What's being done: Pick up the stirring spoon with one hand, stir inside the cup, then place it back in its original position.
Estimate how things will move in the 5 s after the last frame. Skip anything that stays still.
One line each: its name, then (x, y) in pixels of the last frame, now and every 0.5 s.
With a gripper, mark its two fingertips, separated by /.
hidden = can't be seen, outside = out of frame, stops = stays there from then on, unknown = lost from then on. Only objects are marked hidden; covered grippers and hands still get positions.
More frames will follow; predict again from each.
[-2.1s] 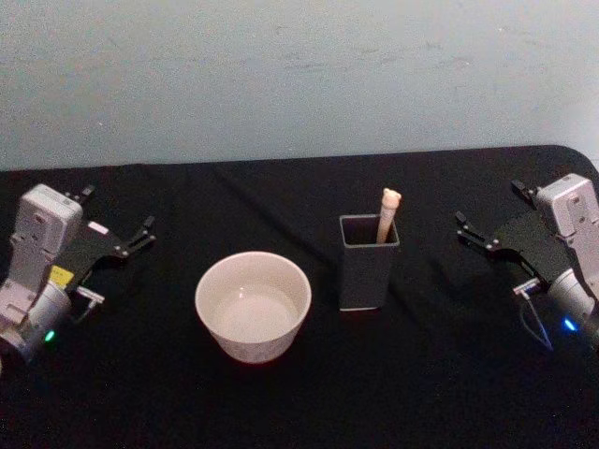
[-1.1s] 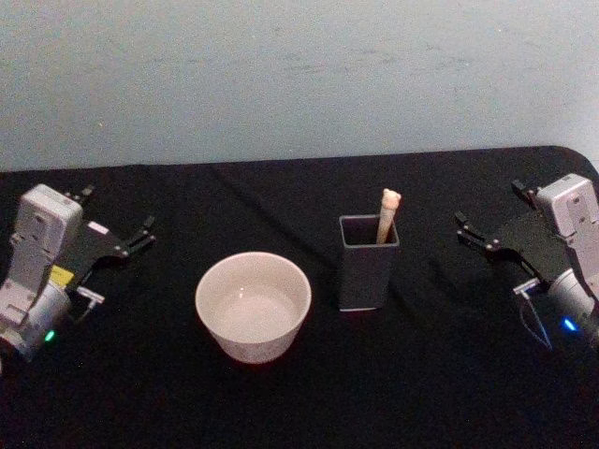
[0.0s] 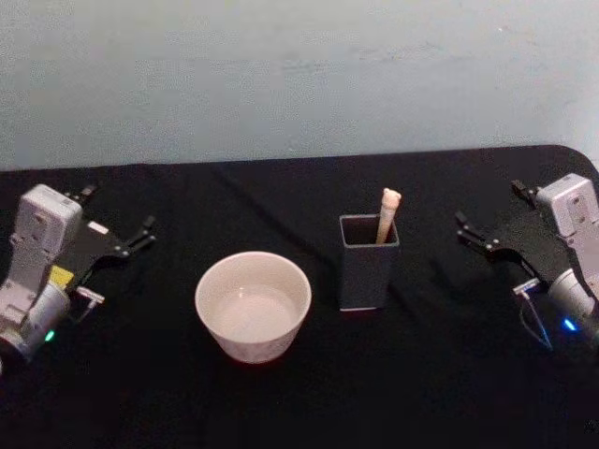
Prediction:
metal spoon with beige handle: (381, 241) (381, 241) (381, 241) (381, 241) (381, 241) (381, 241) (381, 241) (381, 241) (379, 242) (378, 224) (387, 180)
robot's right gripper: (463, 217)/(516, 187) (458, 218)/(511, 187) (435, 225)/(485, 195) (402, 235)/(444, 204) (375, 224)/(415, 192) (363, 223)/(401, 191) (364, 222)/(400, 192) (373, 213)/(391, 199) (380, 211)/(388, 204) (380, 191)/(389, 184) (397, 143)/(407, 135)

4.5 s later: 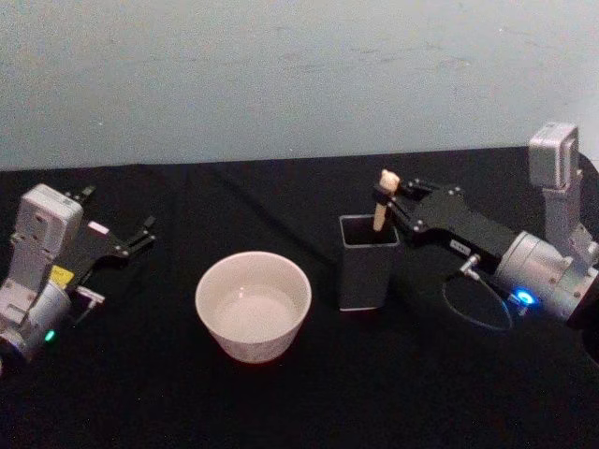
metal spoon with beige handle: (378, 224) (387, 180) (357, 169) (295, 216) (262, 257) (256, 271) (262, 271) (278, 277) (265, 298) (244, 288) (253, 289)
robot's right gripper: (380, 191)/(389, 184) (397, 143)/(407, 135) (370, 131)/(379, 122) (296, 179)/(304, 168) (260, 228)/(267, 216) (250, 244)/(257, 232) (255, 246)/(262, 234) (273, 250)/(279, 238) (261, 274)/(267, 261) (239, 262)/(245, 249) (253, 235)/(260, 224)

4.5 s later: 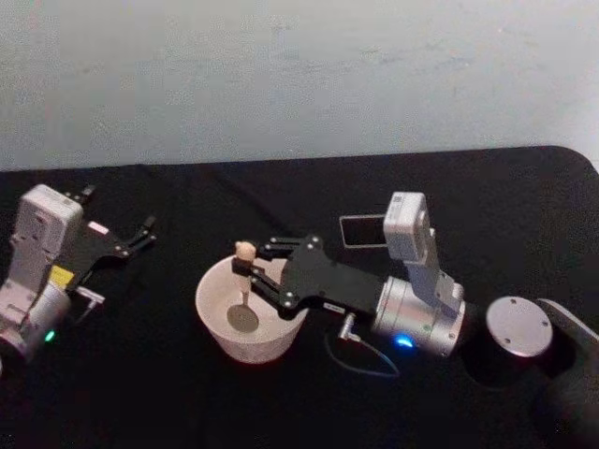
metal spoon with beige handle: (244, 288) (253, 289) (262, 289) (266, 288) (245, 277) (259, 262) (277, 267) (266, 288) (250, 287) (254, 264) (268, 260)
robot's right gripper: (239, 262)/(245, 249) (253, 235)/(260, 224) (274, 243)/(281, 231) (259, 266)/(266, 253) (236, 254)/(243, 241) (253, 231)/(261, 220) (275, 235)/(282, 223) (264, 264)/(271, 251) (236, 263)/(243, 251) (238, 234)/(246, 223) (263, 231)/(271, 220)

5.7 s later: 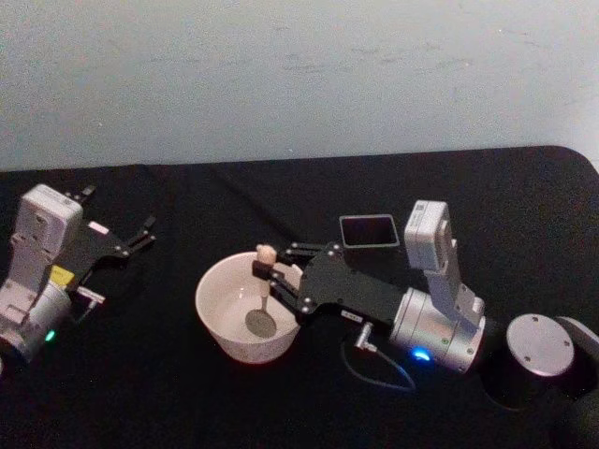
metal spoon with beige handle: (264, 293) (240, 288) (246, 262) (264, 257) (269, 262) (278, 238) (313, 203) (359, 167) (362, 188) (365, 209) (368, 230)
robot's right gripper: (260, 263)/(267, 251) (234, 261)/(241, 249) (236, 233)/(244, 222) (262, 223)/(270, 213) (262, 235)/(270, 225) (272, 212)/(280, 201) (308, 163)/(317, 151) (364, 135)/(374, 123) (392, 146)/(401, 134) (383, 163)/(391, 152) (368, 194)/(376, 185)

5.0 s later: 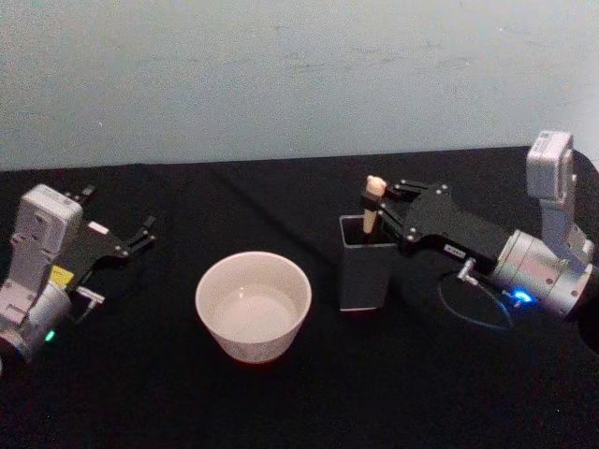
metal spoon with beige handle: (368, 230) (366, 238) (364, 245) (365, 248) (368, 243) (374, 243) stops
robot's right gripper: (368, 194)/(376, 185) (361, 213)/(369, 204) (361, 220)/(368, 211) (356, 223)/(370, 206) (348, 232)/(378, 197) (348, 224)/(383, 183) (406, 138)/(456, 106) (423, 181)/(473, 160) (413, 200)/(462, 178) stops

